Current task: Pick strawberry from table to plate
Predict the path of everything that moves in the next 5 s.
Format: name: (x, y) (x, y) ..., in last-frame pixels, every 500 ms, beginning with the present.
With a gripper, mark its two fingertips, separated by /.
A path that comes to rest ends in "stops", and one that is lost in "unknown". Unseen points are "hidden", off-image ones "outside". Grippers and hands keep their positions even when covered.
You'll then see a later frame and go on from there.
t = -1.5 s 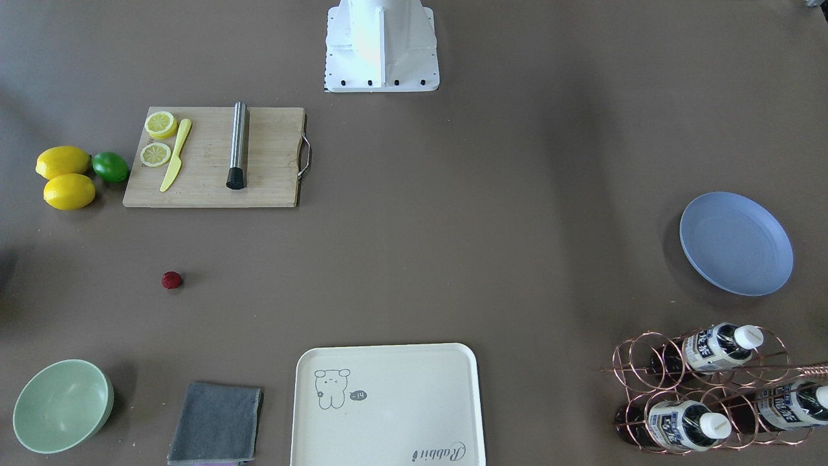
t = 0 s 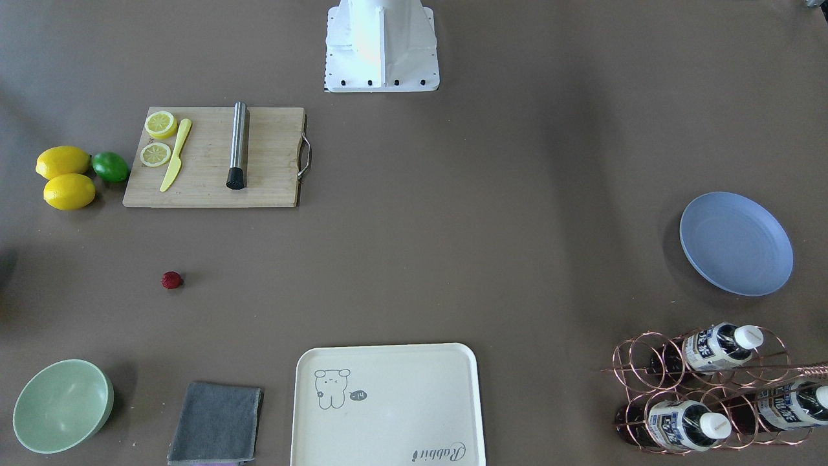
robot's left gripper: outside outside outside outside outside outside outside outside/(827, 216) (827, 244)/(786, 237) (795, 253)/(753, 245) (791, 250)/(750, 243)

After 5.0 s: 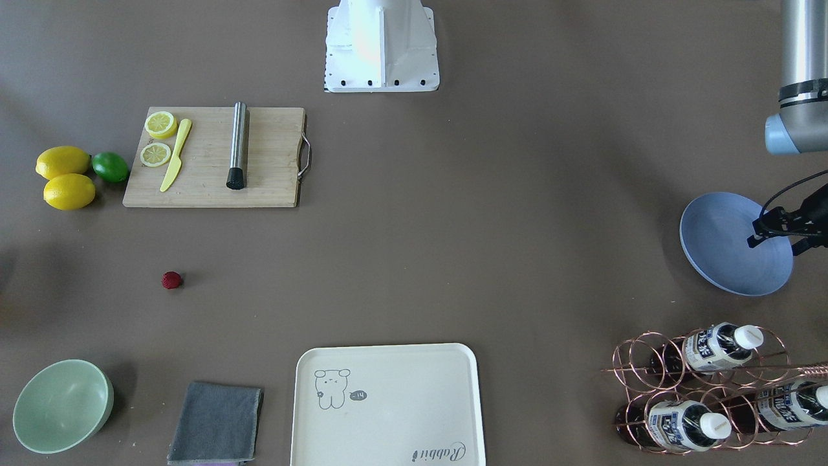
blue plate: (736, 243) (734, 243) (731, 245) (727, 248) (664, 241) (598, 232) (526, 231) (464, 231) (430, 222) (397, 213) (374, 209)
robot's left gripper: (791, 250)/(750, 243) (788, 247)/(758, 241) (779, 242)/(775, 242) (782, 249)/(780, 249) (746, 249)/(745, 249) (655, 226)/(653, 226) (577, 223)/(575, 223) (498, 212)/(496, 212) (443, 184)/(441, 184) (424, 192)/(423, 192) (424, 194)/(422, 194)
robot's right gripper: outside outside outside outside outside (0, 228)/outside (78, 248)/(21, 251) (136, 251)/(85, 253) (154, 246)/(104, 248) (166, 247)/(117, 248) (169, 248)/(120, 249)

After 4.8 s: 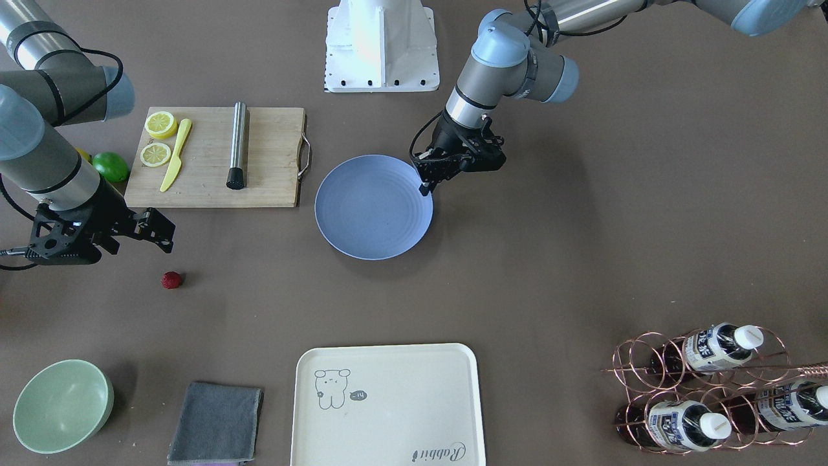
red strawberry: (172, 280) (172, 280) (172, 280) (172, 280) (172, 280) (173, 279) (218, 262) (264, 244) (295, 232) (321, 221) (348, 210)
robot's left gripper: (424, 193)/(422, 194) (431, 195)/(421, 196) (452, 192)/(418, 197) (465, 195)/(428, 201) (467, 197)/(429, 202) (477, 203)/(440, 209) (534, 213)/(492, 214) (614, 205)/(568, 199) (663, 200)/(617, 191) (697, 202)/(652, 195) (718, 209)/(672, 201)
robot's right gripper: (168, 248)/(119, 249) (175, 249)/(125, 250) (189, 265)/(140, 266) (194, 279)/(145, 279) (186, 282)/(149, 282) (182, 286)/(166, 286) (218, 284)/(202, 285) (284, 243)/(268, 244) (324, 212)/(310, 213) (351, 205)/(336, 205) (363, 211)/(348, 212)

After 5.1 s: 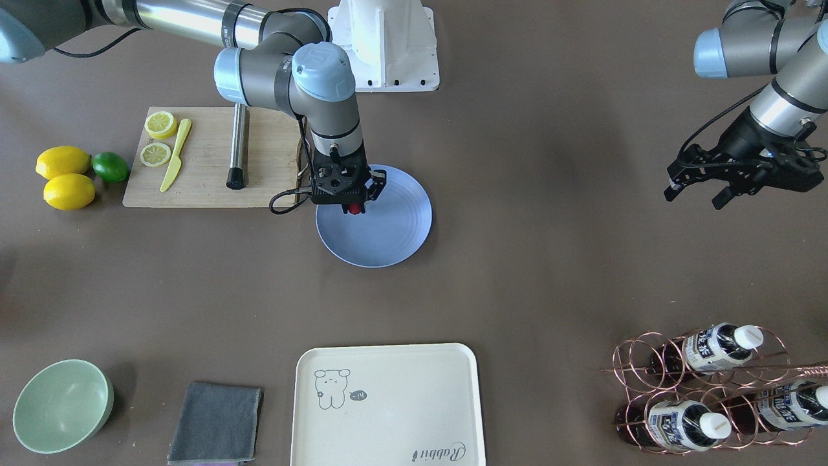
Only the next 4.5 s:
red strawberry: (354, 207) (362, 207) (369, 206) (373, 206) stops
robot's left gripper: (725, 211)/(678, 203) (733, 212)/(685, 204) (735, 214)/(687, 206) (735, 215)/(687, 207) (738, 215)/(690, 207) (780, 213)/(728, 204) outside/(826, 186) outside outside outside
robot's right gripper: (364, 211)/(349, 211) (371, 208)/(357, 208) (377, 209)/(363, 210) (380, 209)/(364, 210) (395, 207)/(353, 208) (354, 226)/(307, 225) (205, 257)/(152, 264) (5, 248)/outside outside outside

